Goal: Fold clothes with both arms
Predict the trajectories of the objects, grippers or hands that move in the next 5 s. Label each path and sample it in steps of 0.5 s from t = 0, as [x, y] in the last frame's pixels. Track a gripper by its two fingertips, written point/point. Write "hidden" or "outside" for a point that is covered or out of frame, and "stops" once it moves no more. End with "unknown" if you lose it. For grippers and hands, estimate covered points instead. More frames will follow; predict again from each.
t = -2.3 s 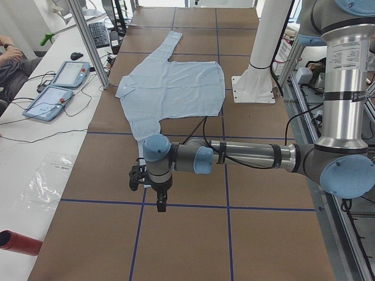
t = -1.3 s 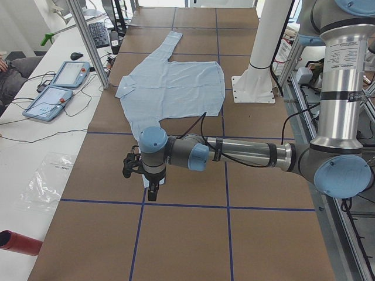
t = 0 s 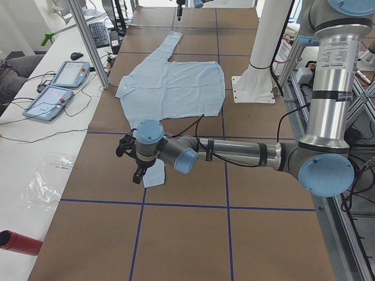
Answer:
robot's left gripper: [139, 180]/[148, 162] [138, 179]/[148, 161] [137, 177]/[147, 160] [137, 177]/[146, 160] [137, 178]/[146, 161] [137, 178]/[146, 161] [137, 179]/[146, 161] [137, 179]/[147, 162] [138, 183]/[147, 165] [139, 190]/[148, 172] [138, 197]/[147, 179]
robot's right gripper: [180, 21]/[179, 17] [179, 31]/[179, 27] [180, 34]/[180, 30] [181, 36]/[181, 33] [181, 37]/[181, 34] [181, 36]/[181, 35] [178, 33]/[178, 33] [171, 31]/[171, 31] [164, 42]/[163, 42] [160, 67]/[160, 67] [160, 82]/[160, 82]

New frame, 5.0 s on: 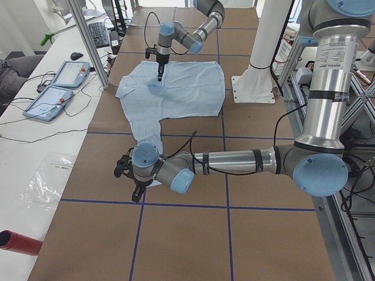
robot's left gripper: [138, 197]/[147, 179] [138, 197]/[146, 179] [136, 199]/[145, 180] [142, 194]/[145, 176] [159, 183]/[158, 168] [163, 184]/[162, 172] [163, 183]/[162, 174] [163, 182]/[162, 175] [163, 183]/[163, 176] [163, 182]/[163, 177] [163, 177]/[163, 176]
robot's right gripper: [160, 82]/[160, 82] [160, 96]/[160, 94] [163, 101]/[163, 94] [168, 84]/[169, 75] [170, 59]/[170, 50] [173, 50]/[173, 43] stops

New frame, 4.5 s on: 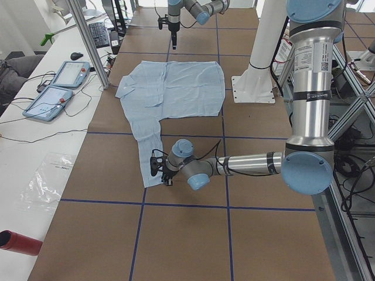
light blue long-sleeved shirt: [168, 100] [168, 98] [168, 97] [169, 94] [170, 93] stops
robot's left gripper: [163, 182]/[163, 178] [162, 176]/[162, 176] [154, 147]/[154, 147] [144, 101]/[144, 101] [146, 67]/[146, 67] [147, 59]/[146, 59] [160, 61]/[160, 61] [170, 68]/[165, 59] [177, 77]/[172, 66] [188, 81]/[185, 69] [191, 79]/[189, 67]
robot's right gripper: [175, 50]/[174, 42] [175, 48]/[175, 41] [176, 41]/[175, 34] [176, 34]/[175, 27] [178, 29]/[176, 22] [179, 28]/[178, 22] [179, 28]/[178, 22] [178, 28]/[176, 22] [180, 32]/[180, 26] [192, 47]/[192, 41] [207, 59]/[207, 53]

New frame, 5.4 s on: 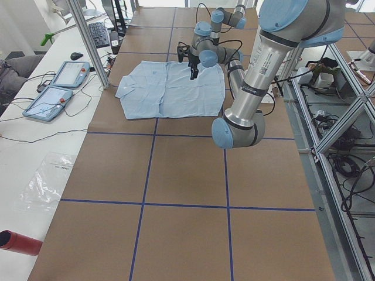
robot's left gripper: [192, 79]/[190, 67] [192, 79]/[190, 67] [192, 79]/[190, 67] [192, 79]/[190, 67] [192, 80]/[190, 68] [192, 83]/[190, 71] [202, 99]/[199, 88] [215, 112]/[211, 101] [221, 114]/[217, 104] [217, 115]/[213, 106] [215, 118]/[212, 109]

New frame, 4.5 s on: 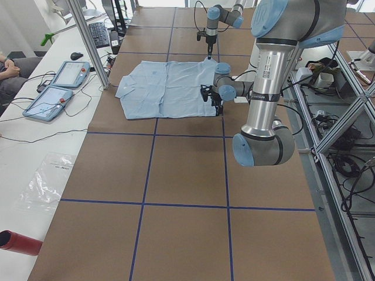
light blue long-sleeved shirt: [172, 90] [172, 90] [171, 90] [171, 89] [170, 89] [168, 89] [166, 88] [159, 89] [153, 90] [147, 91] [146, 90]
robot's left gripper: [217, 116]/[213, 106] [215, 118]/[212, 109] [215, 117]/[213, 112] [214, 115]/[213, 114] [214, 110]/[214, 110] [209, 104]/[209, 104] [206, 104]/[206, 104] [200, 103]/[200, 103] [174, 98]/[174, 98] [141, 99]/[141, 99] [129, 101]/[129, 101]
robot's right gripper: [210, 60]/[210, 60] [209, 59]/[209, 59] [209, 59]/[209, 59] [209, 59]/[209, 59] [208, 59]/[208, 59] [203, 54]/[203, 54] [198, 49]/[198, 49] [193, 46]/[194, 46] [179, 46]/[179, 46] [156, 47]/[156, 47] [150, 50]/[150, 50]

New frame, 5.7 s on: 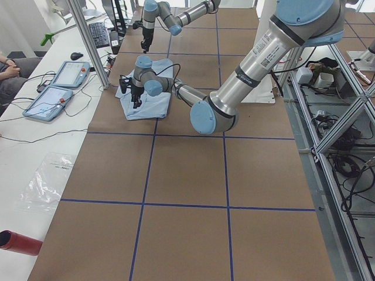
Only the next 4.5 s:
light blue long-sleeved shirt: [146, 90] [146, 90] [146, 90] [146, 90] [151, 88] [167, 81] [184, 73] [197, 67] stops
robot's left gripper: [135, 108]/[133, 102] [140, 109]/[137, 98] [142, 105]/[139, 94] [143, 106]/[139, 94] [143, 106]/[140, 94] [146, 106]/[142, 94] [150, 105]/[147, 93] [153, 105]/[150, 93] [172, 100]/[169, 89] [181, 96]/[178, 85]
robot's right gripper: [146, 54]/[148, 52] [150, 58]/[155, 53] [160, 62]/[165, 57] [165, 64]/[168, 60] [171, 60]/[171, 60] [191, 50]/[192, 50] [216, 48]/[216, 48] [237, 54]/[237, 54] [228, 55]/[227, 53] [211, 49]/[211, 45]

